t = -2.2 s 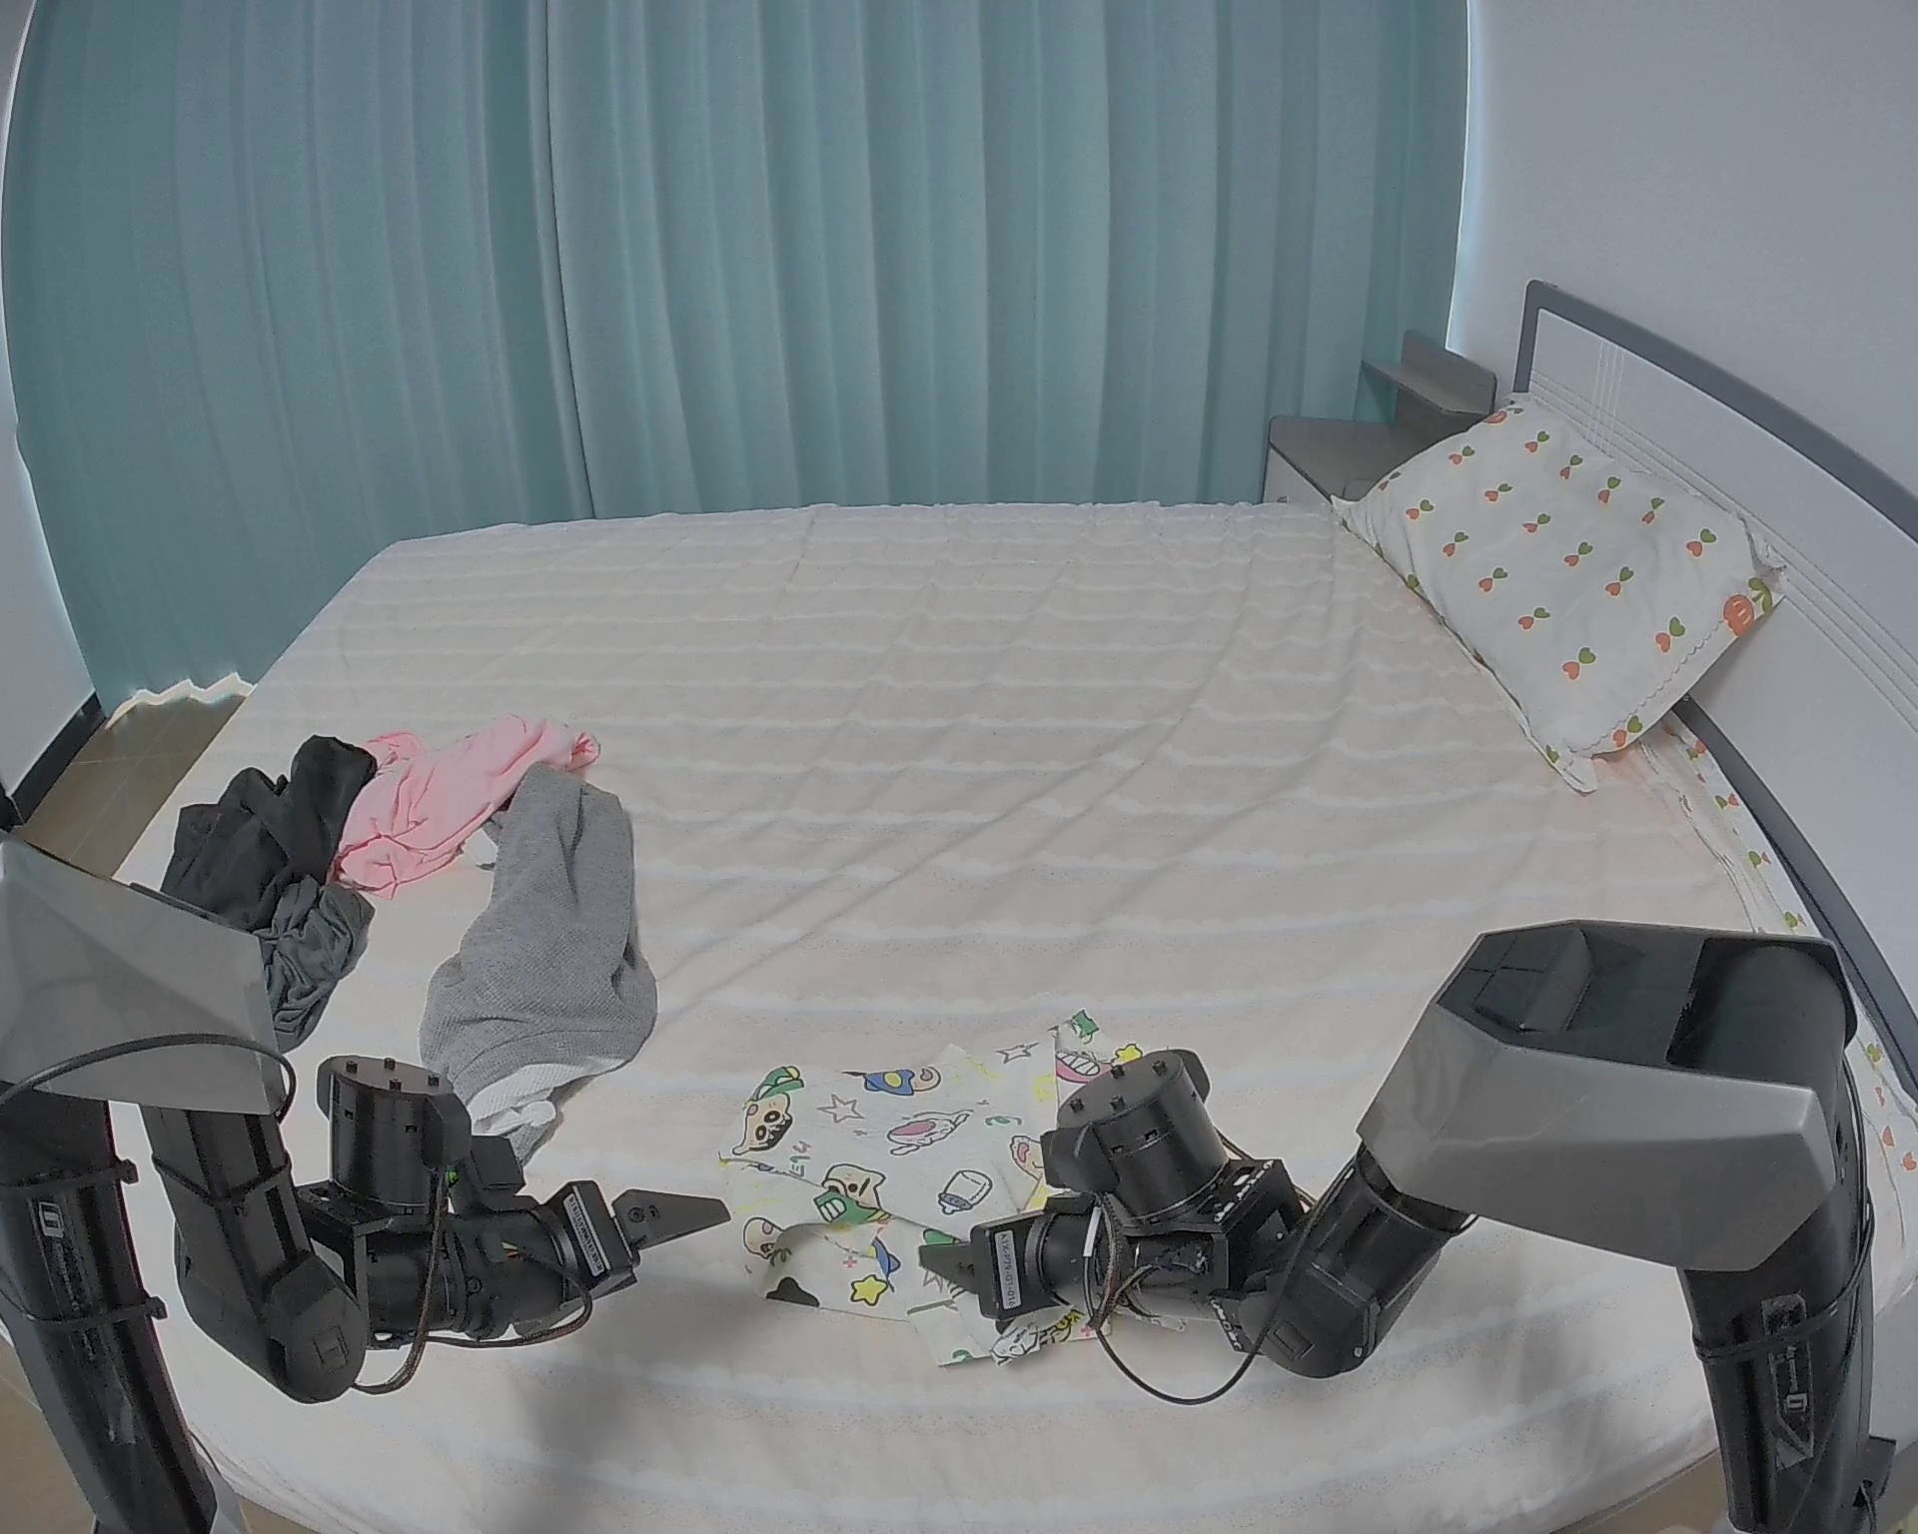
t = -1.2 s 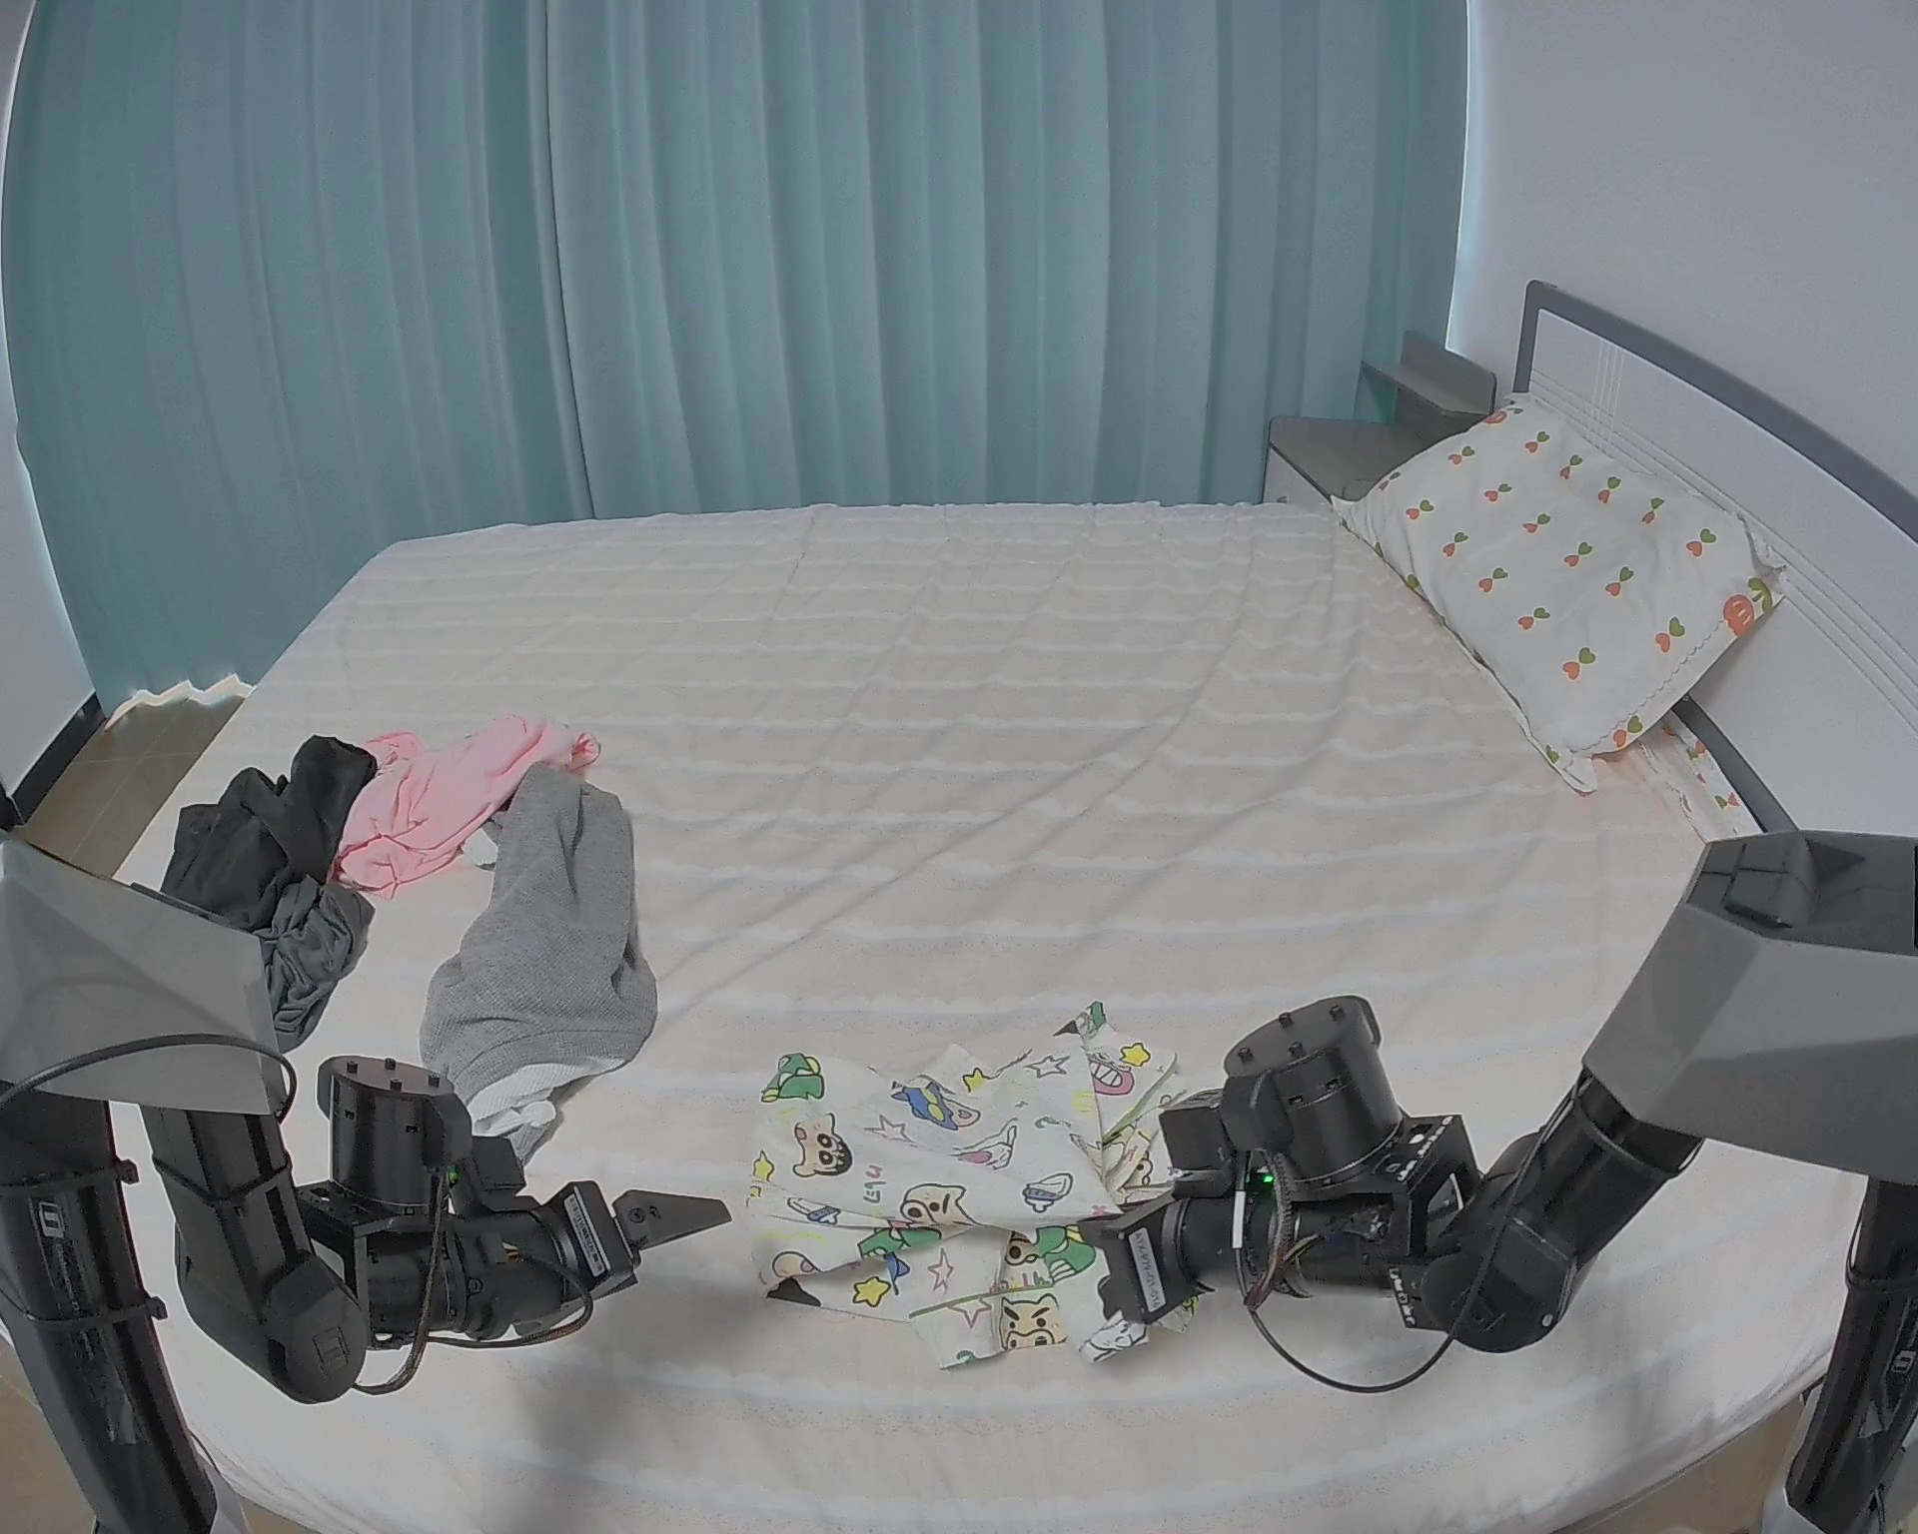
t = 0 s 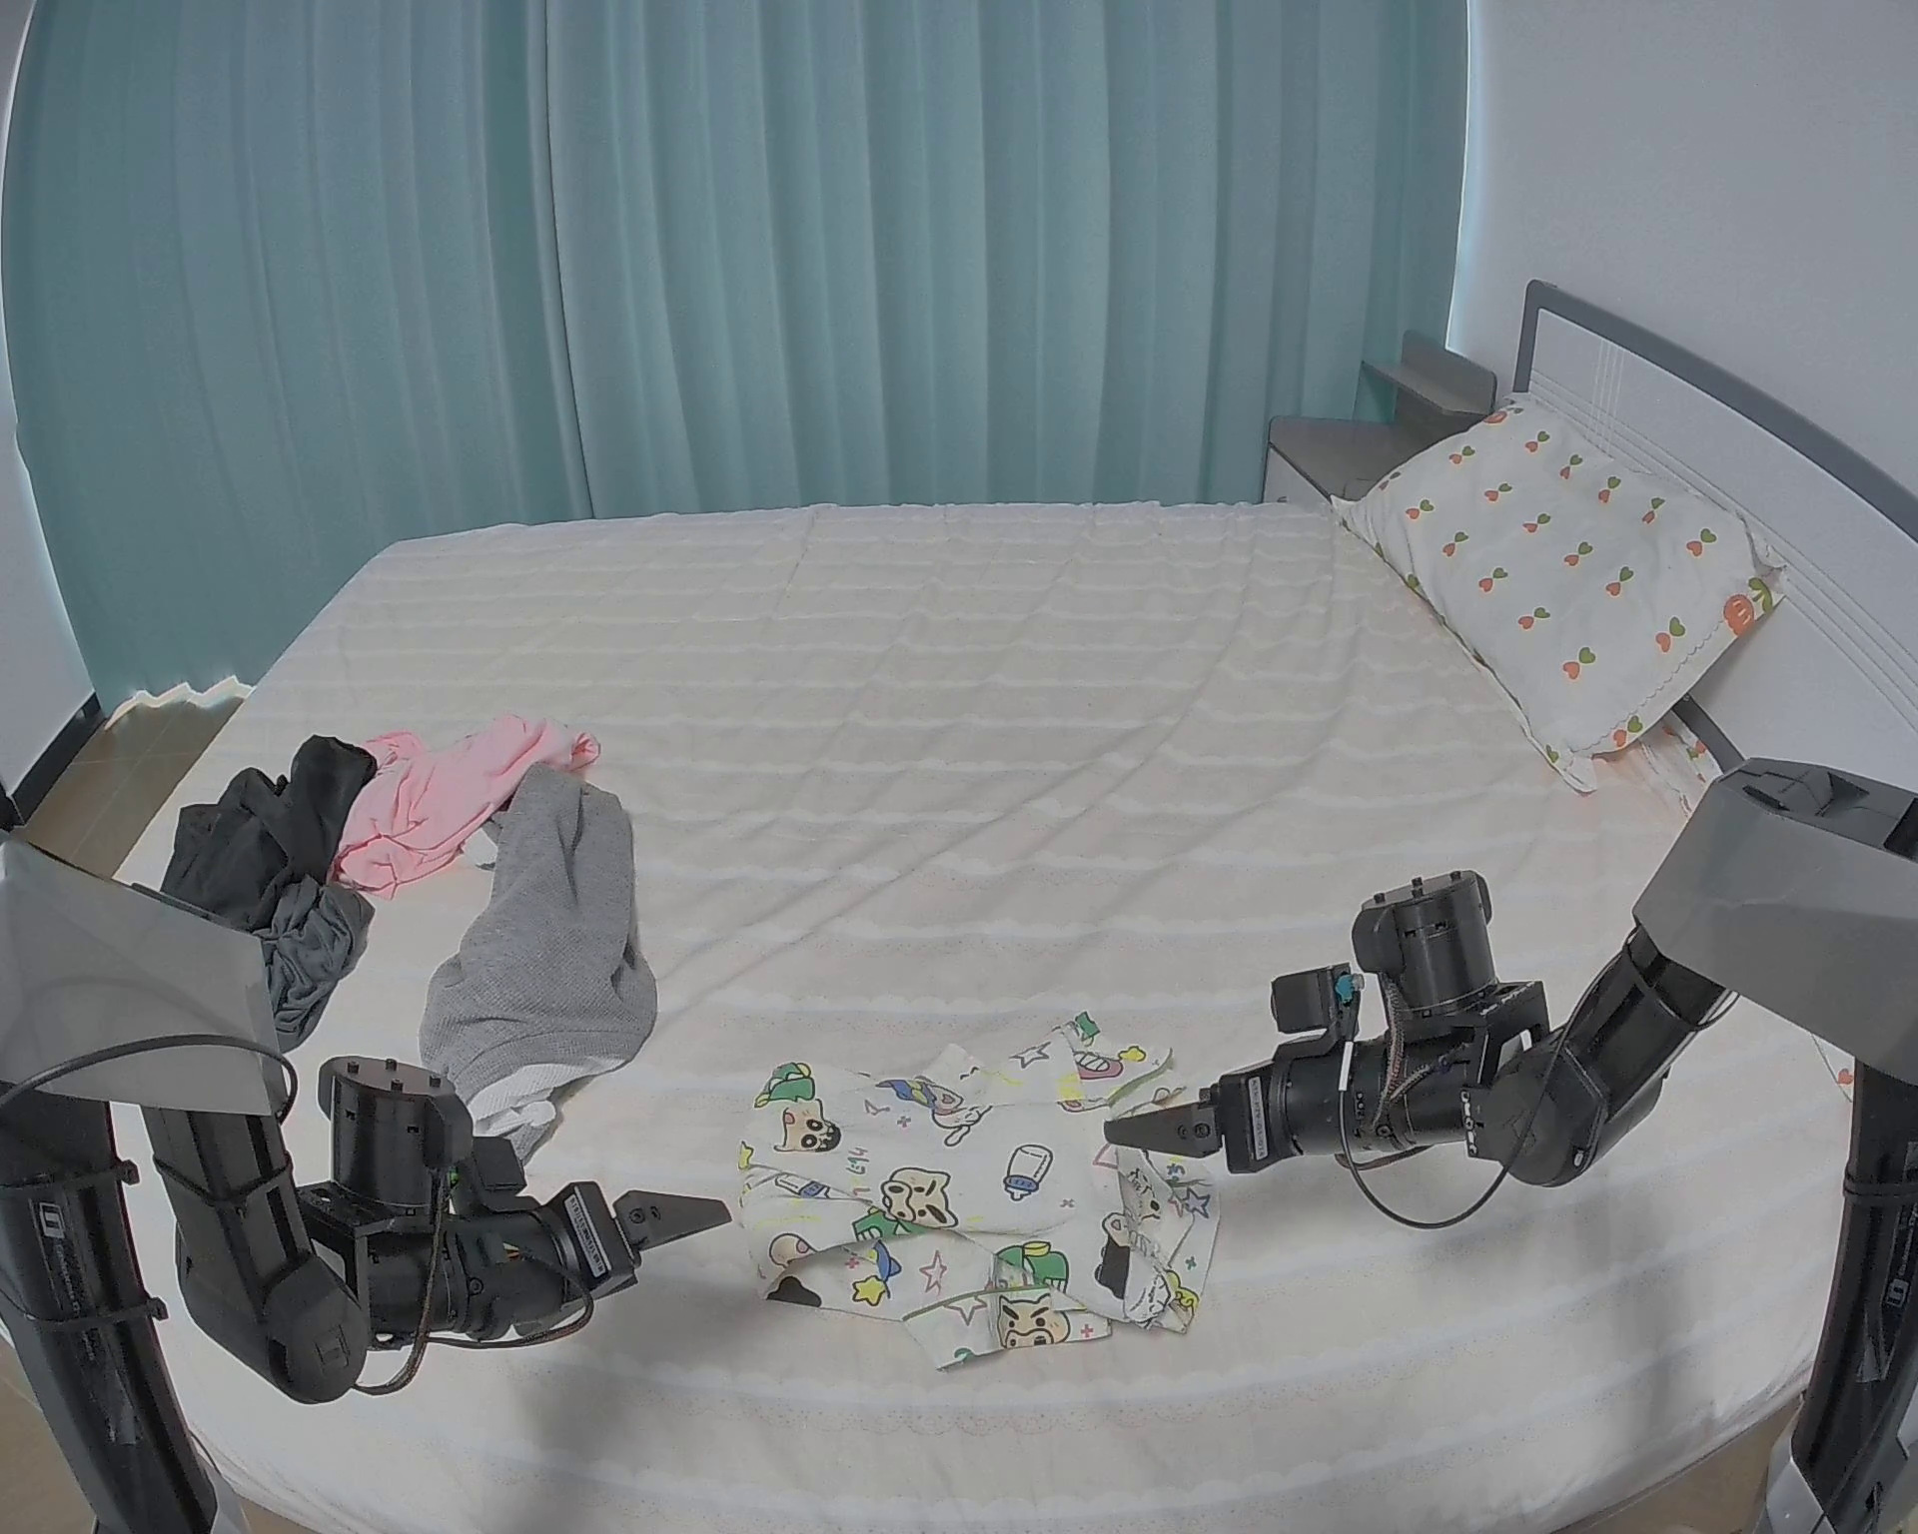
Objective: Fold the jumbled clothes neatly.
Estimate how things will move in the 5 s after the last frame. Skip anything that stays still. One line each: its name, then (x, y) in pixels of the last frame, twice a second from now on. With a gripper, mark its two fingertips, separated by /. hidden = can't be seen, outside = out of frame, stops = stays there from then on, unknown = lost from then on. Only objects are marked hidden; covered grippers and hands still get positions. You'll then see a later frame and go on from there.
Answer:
robot's right gripper: (1114, 1124)/(1211, 1095) (1087, 1057)/(1178, 1092) (1014, 1050)/(1109, 1093) (1063, 1082)/(1067, 1084) (1147, 976)/(1151, 979) (1120, 966)/(1189, 1014) (1100, 1093)/(1195, 1140) (1034, 1152)/(1126, 1182) (1100, 1187)/(1104, 1189) (1165, 1179)/(1169, 1181) (1192, 1221)/(1196, 1221)

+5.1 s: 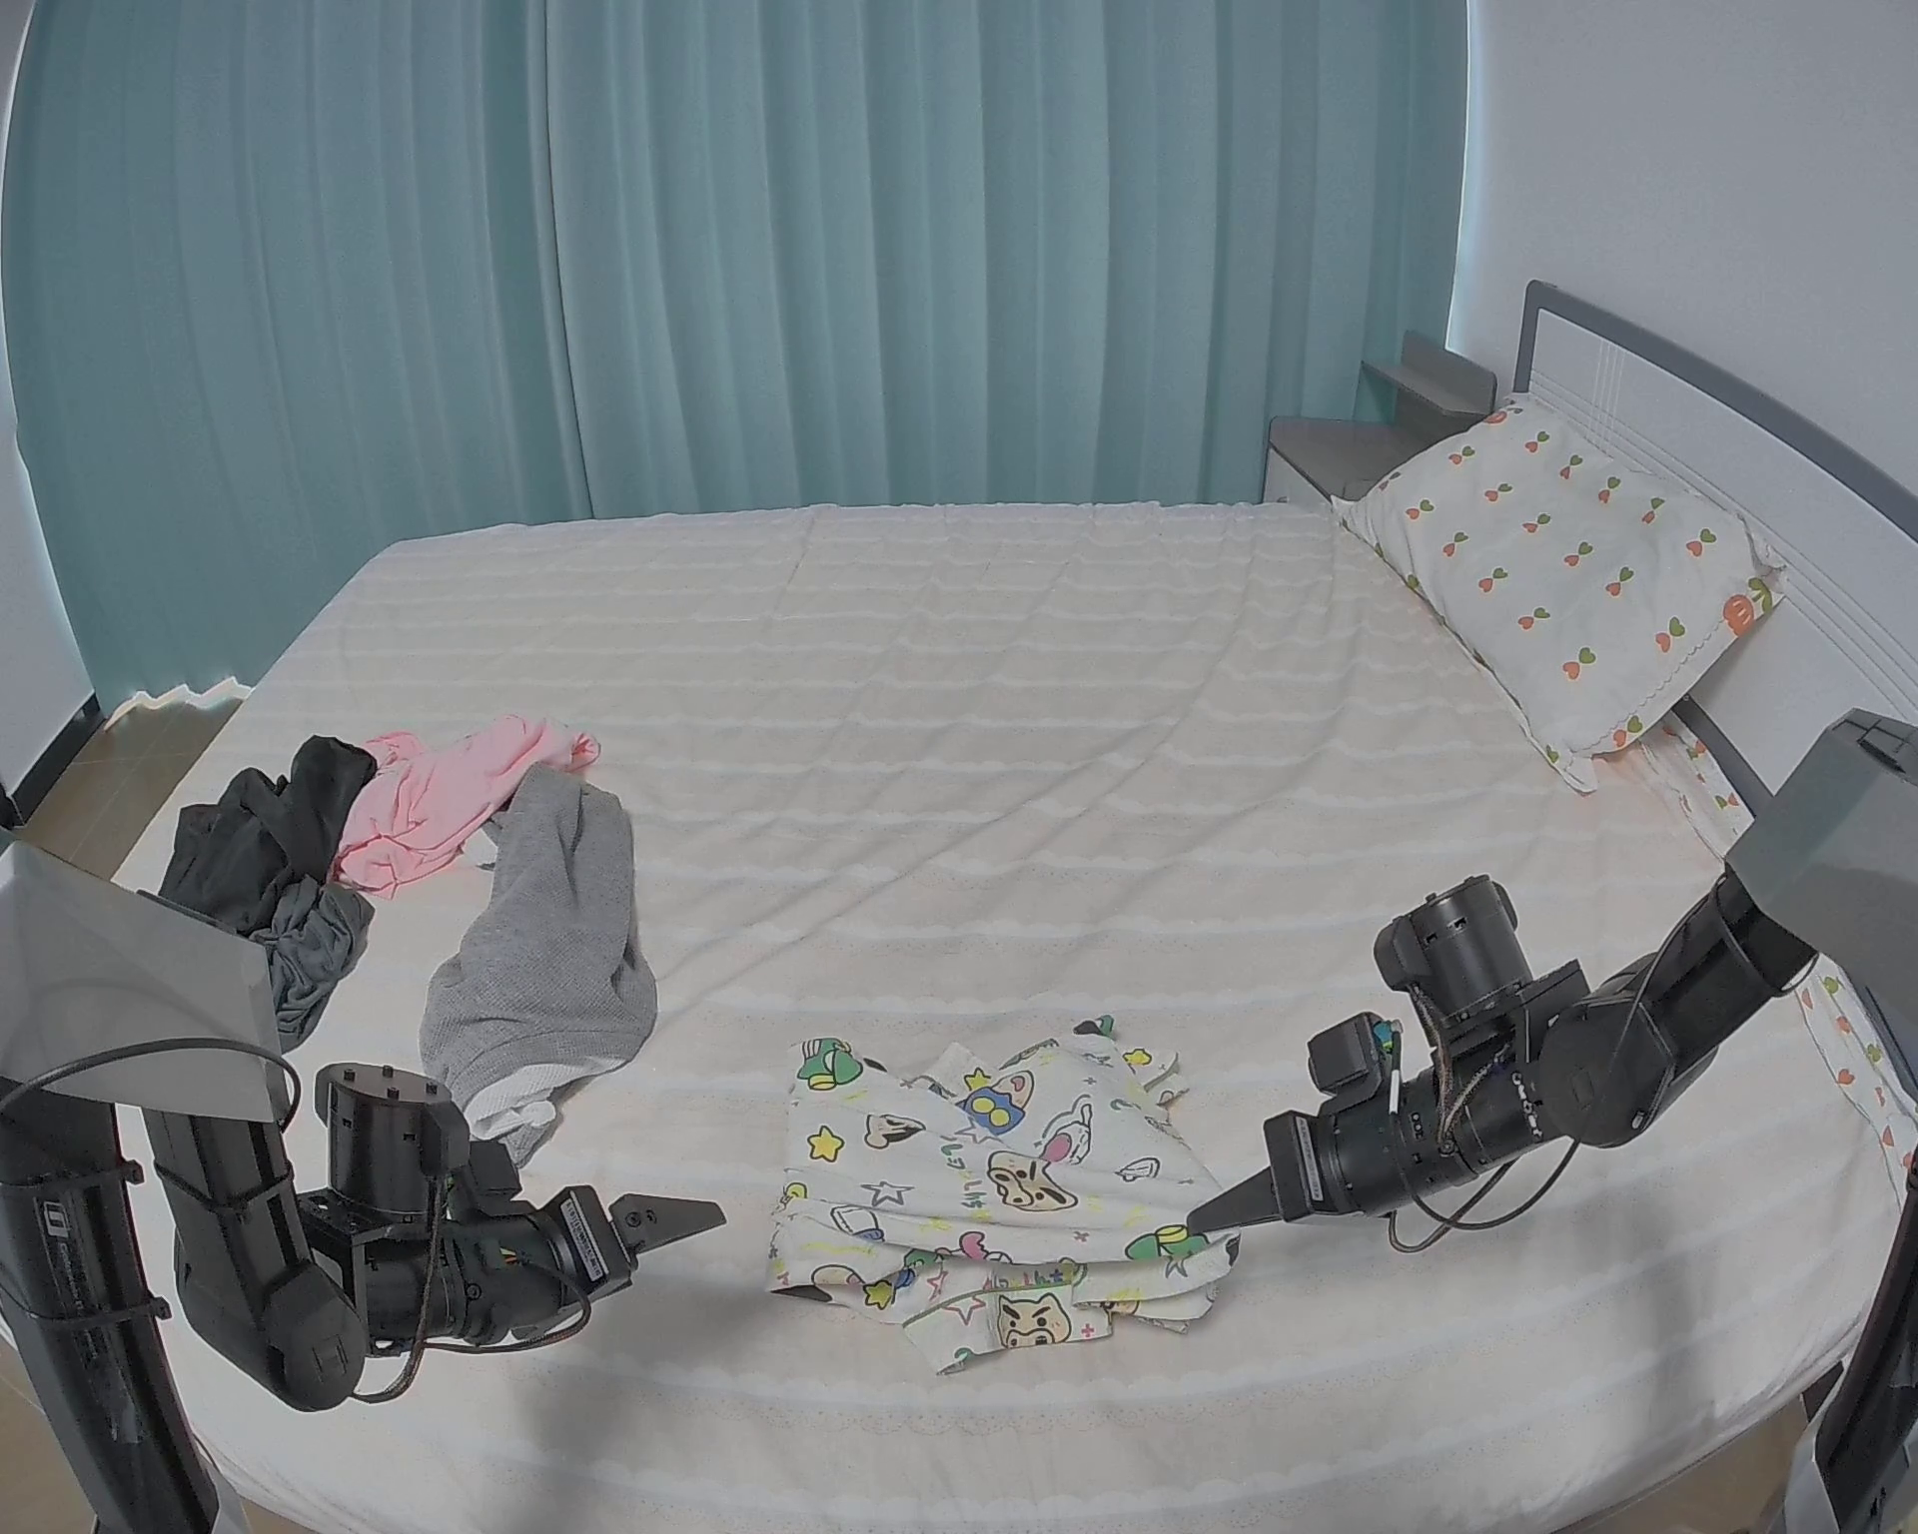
robot's left gripper: (626, 1276)/(716, 1216) (627, 1276)/(716, 1216) (627, 1277)/(717, 1217) (628, 1263)/(716, 1199) (632, 1262)/(722, 1199) (632, 1265)/(723, 1202) (634, 1266)/(724, 1203) (635, 1266)/(725, 1204) (696, 1174)/(789, 1104) (771, 1127)/(885, 1087) (795, 1154)/(906, 1120)
robot's right gripper: (1194, 1223)/(1198, 1224) (1169, 1183)/(1174, 1183) (1138, 1215)/(1272, 1202) (1093, 1006)/(1218, 1029) (1015, 1044)/(1134, 1077) (1027, 1063)/(1101, 1083) (1110, 1008)/(1116, 1010) (1117, 1008)/(1159, 1021) (1132, 1093)/(1244, 1125) (1115, 1111)/(1222, 1148) (1137, 1114)/(1240, 1151)

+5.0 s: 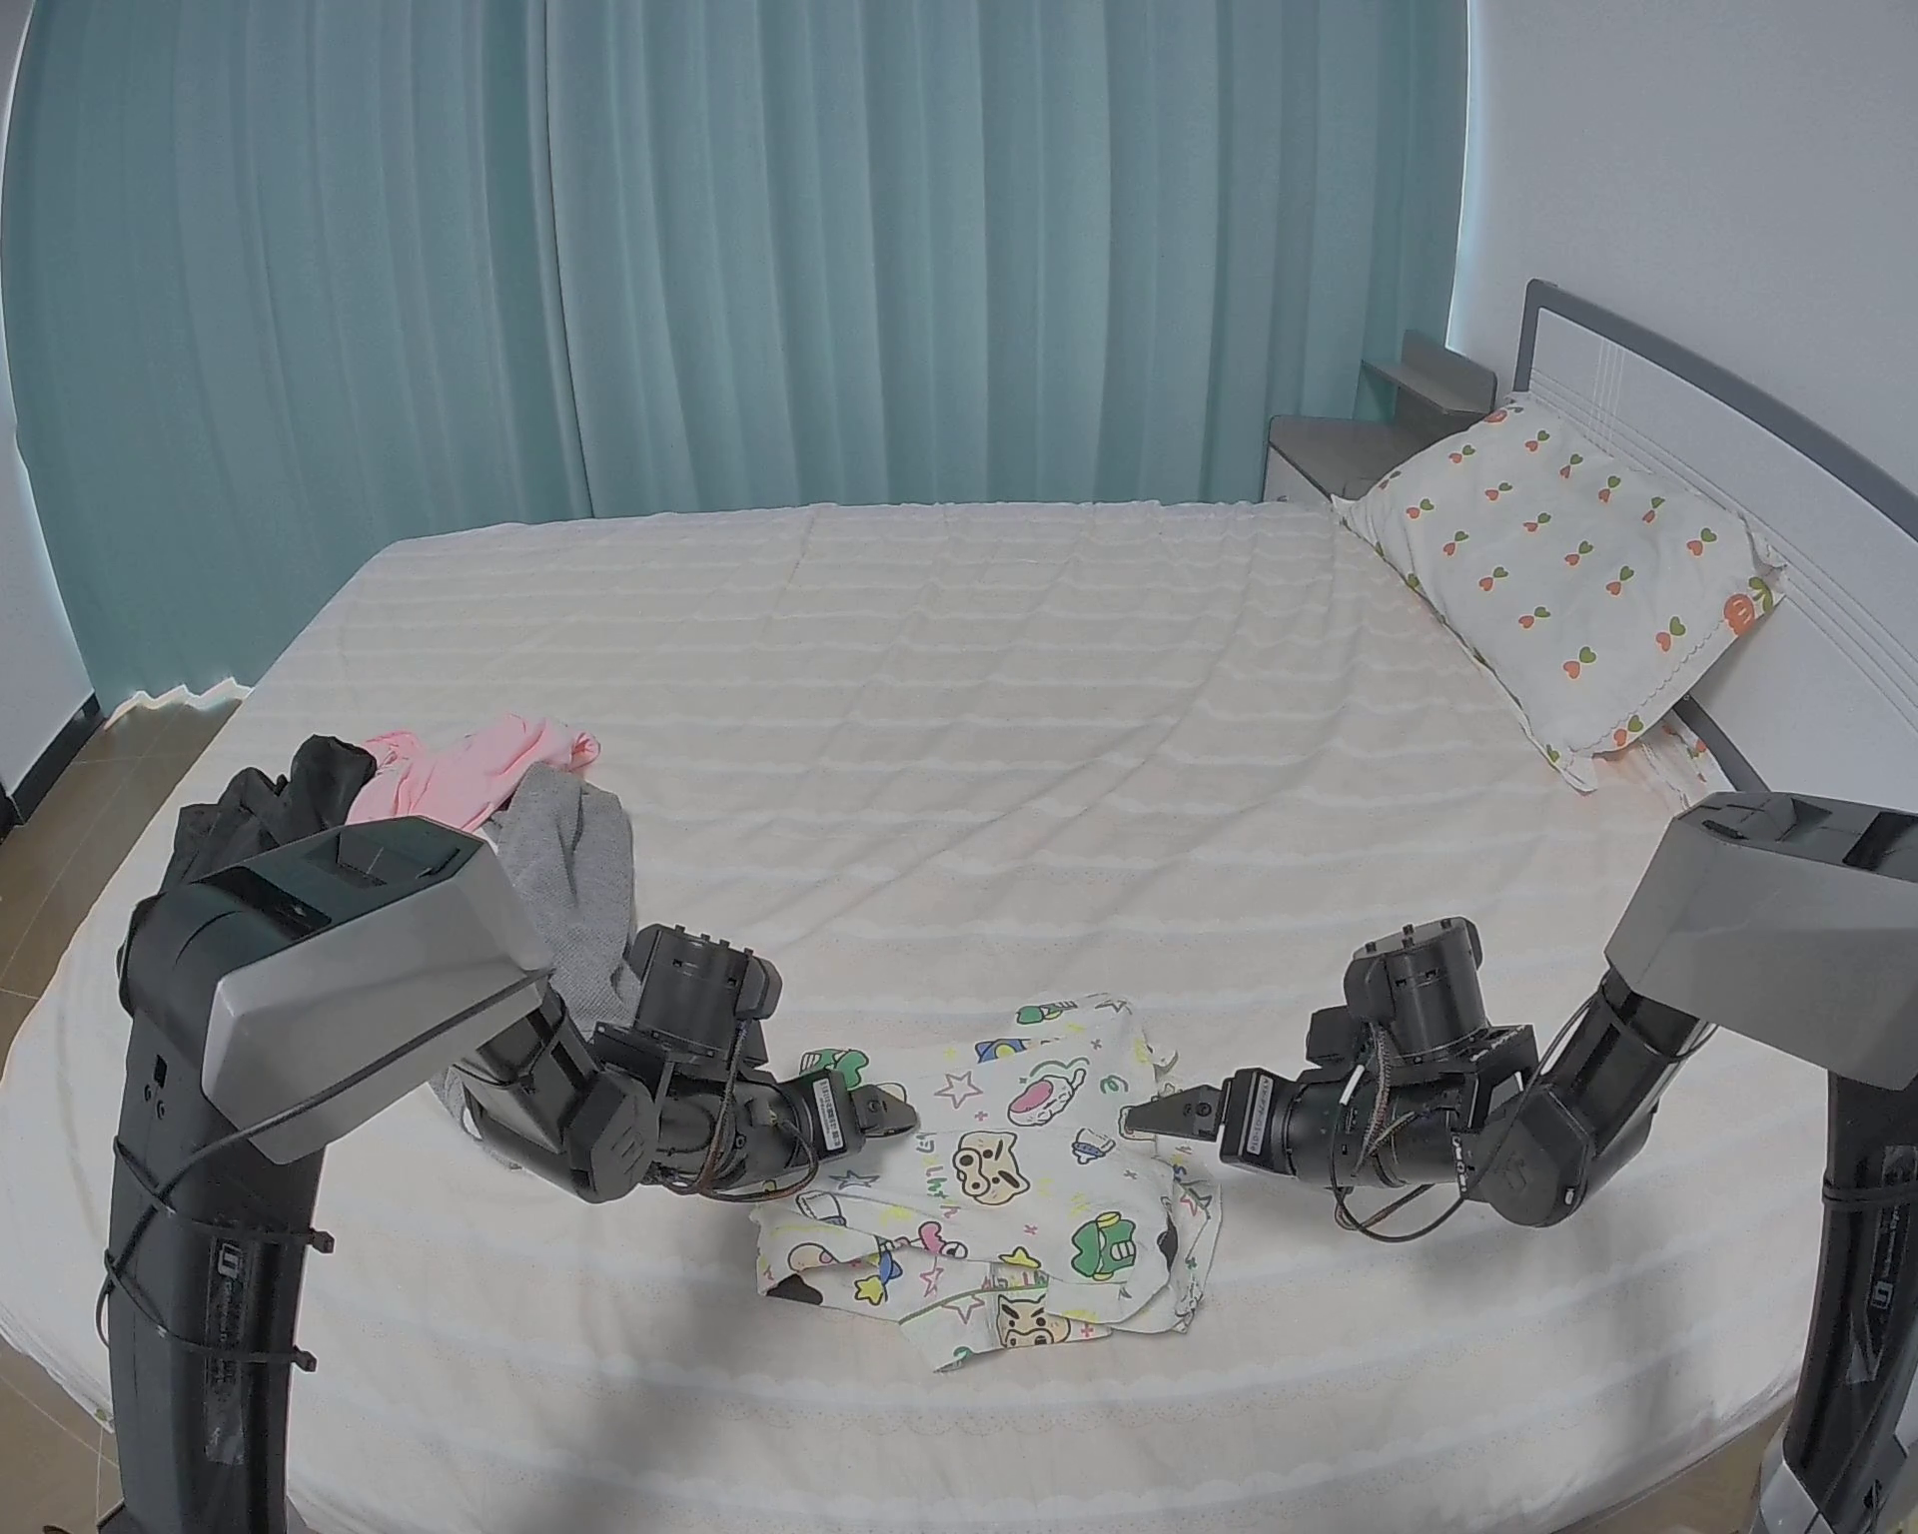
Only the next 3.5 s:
white cartoon-print shirt: (989, 1183) (979, 1187) (942, 1189) (793, 1185) (744, 1186) stops
robot's left gripper: (795, 1154)/(906, 1120) (844, 1163)/(854, 1161) (752, 1140)/(762, 1137) (586, 1137)/(594, 1133) (508, 1195)/(597, 1142) (428, 1039)/(512, 971) (371, 1028)/(458, 985) (143, 1142)/(213, 1154)
robot's right gripper: (1137, 1114)/(1240, 1151) (1158, 1098)/(1250, 1146) (1161, 1112)/(1252, 1161) (1162, 1113)/(1252, 1163) (1162, 1104)/(1253, 1154) (1275, 994)/(1374, 1040) (1547, 1004)/(1650, 1008) (1798, 1164)/(1885, 1120)

